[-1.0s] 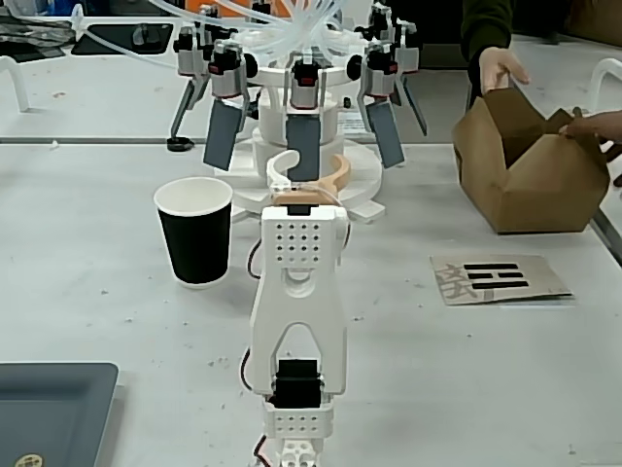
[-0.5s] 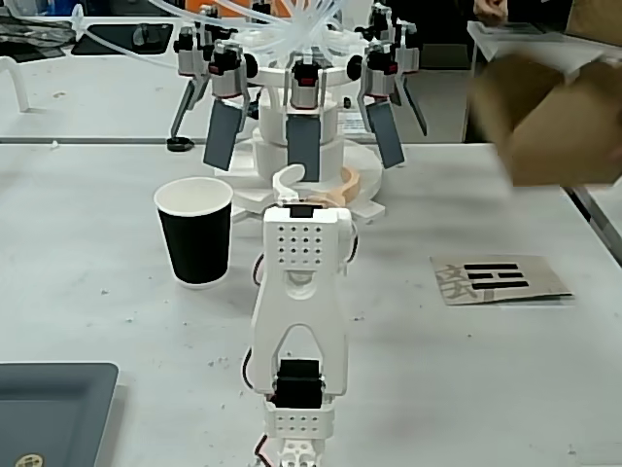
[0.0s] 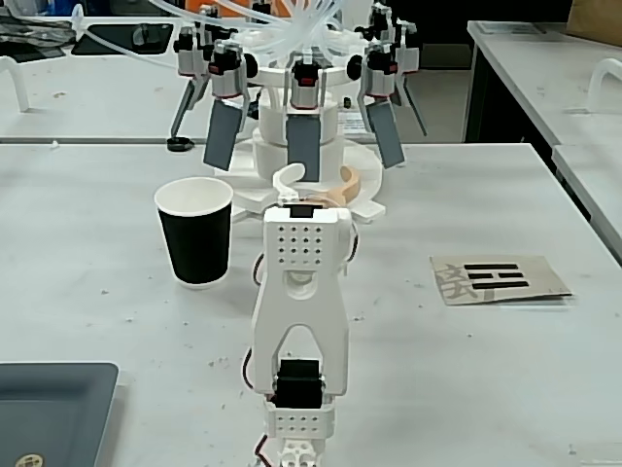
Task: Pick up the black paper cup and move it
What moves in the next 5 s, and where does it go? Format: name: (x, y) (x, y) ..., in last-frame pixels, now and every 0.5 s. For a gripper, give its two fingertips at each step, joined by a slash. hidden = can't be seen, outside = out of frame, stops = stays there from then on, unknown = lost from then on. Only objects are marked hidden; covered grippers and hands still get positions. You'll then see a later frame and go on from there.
robot gripper: (302, 167)/(343, 168) (301, 173)/(344, 173) (288, 188)/(344, 188) (276, 202)/(343, 203) (256, 217)/(335, 216) (207, 234)/(296, 223) (159, 251)/(258, 229) (142, 245)/(245, 220) (140, 236)/(243, 211) (128, 225)/(233, 201) (136, 216)/(228, 198)

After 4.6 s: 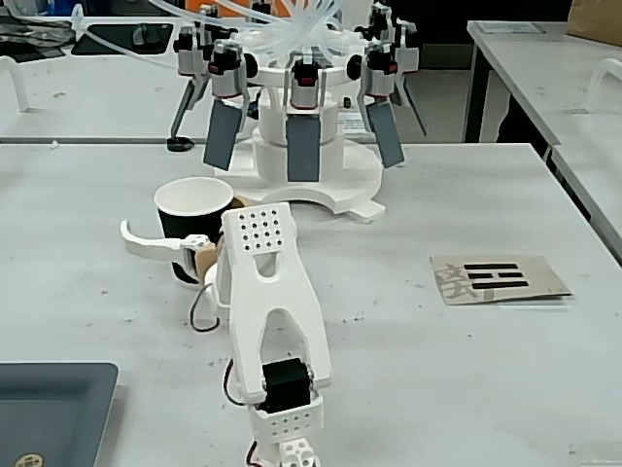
black paper cup: (194, 232) (194, 232) (194, 232) (198, 229) (209, 225) (224, 217) (241, 209) (266, 214) (291, 219) (305, 206) (305, 190)
robot gripper: (125, 223)/(230, 199) (138, 214)/(228, 198) (152, 205)/(225, 197) (163, 203)/(225, 197) (176, 199)/(235, 195) (192, 193)/(253, 188) (210, 189)/(273, 183) (236, 193)/(299, 189) (262, 197)/(325, 194) (276, 185)/(338, 183) (277, 169)/(337, 167)

